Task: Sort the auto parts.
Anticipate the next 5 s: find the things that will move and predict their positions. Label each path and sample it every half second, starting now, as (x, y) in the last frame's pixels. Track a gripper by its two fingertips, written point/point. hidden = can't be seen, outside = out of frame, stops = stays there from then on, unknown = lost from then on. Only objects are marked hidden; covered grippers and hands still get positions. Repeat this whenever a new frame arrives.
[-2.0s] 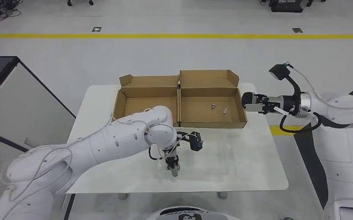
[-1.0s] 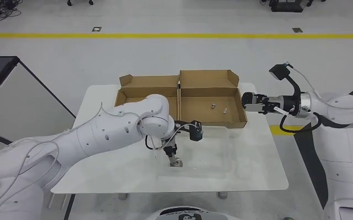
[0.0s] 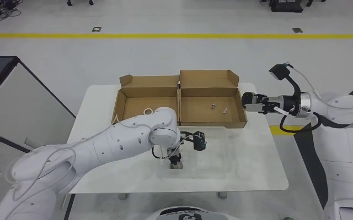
metal flange hub: (177, 165) (177, 165) (177, 165) (177, 165) (176, 164) (176, 158) stops
robot's left gripper: (177, 141)/(177, 170) (177, 144)/(178, 172) (176, 145)/(177, 171) (175, 146)/(177, 170) (173, 145)/(176, 166) (174, 141)/(176, 160) (175, 144)/(177, 165) (175, 148)/(177, 164) stops

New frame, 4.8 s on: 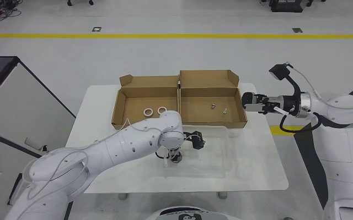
metal flange hub: (176, 157) (176, 157) (176, 155) (179, 148) (180, 145) (185, 131) (191, 115) (192, 101) (190, 95) (189, 91) (167, 84)
robot's left gripper: (174, 147)/(175, 162) (174, 148)/(175, 163) (175, 153)/(175, 155) (178, 146)/(178, 148) (179, 143)/(179, 145) (183, 130)/(183, 132) (186, 115)/(187, 117) (192, 101)/(192, 103) (192, 96)/(190, 98) (190, 91)/(188, 93) (152, 65)/(146, 66)

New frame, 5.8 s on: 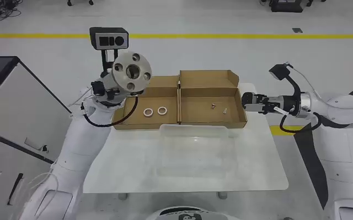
metal flange hub: (131, 72) (124, 78) (98, 77) (116, 80) (110, 74) (104, 72) (149, 63) (161, 65) (163, 69) (158, 73) (144, 75)
robot's left gripper: (137, 75)/(131, 75) (144, 80)/(138, 81) (78, 82)/(70, 83) (144, 79)/(138, 81) (110, 74)/(103, 75) (112, 75)/(104, 76) (158, 62)/(154, 63) (169, 67)/(168, 67) (165, 71)/(166, 72) (162, 72)/(163, 72) (141, 76)/(143, 76)

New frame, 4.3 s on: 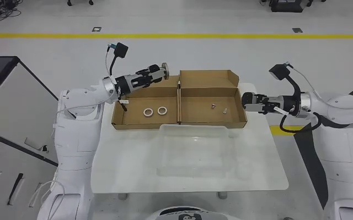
metal flange hub: (164, 71) (150, 74) hidden hidden hidden hidden (133, 108) stops
robot's left gripper: (163, 72)/(163, 72) (152, 73)/(154, 73) (129, 81)/(131, 81) (126, 90)/(128, 90) (128, 101)/(130, 102) (129, 106)/(131, 107) (129, 108)/(134, 109) (123, 102)/(148, 108) (138, 90)/(161, 99) (153, 88)/(166, 103) (157, 89)/(164, 107)

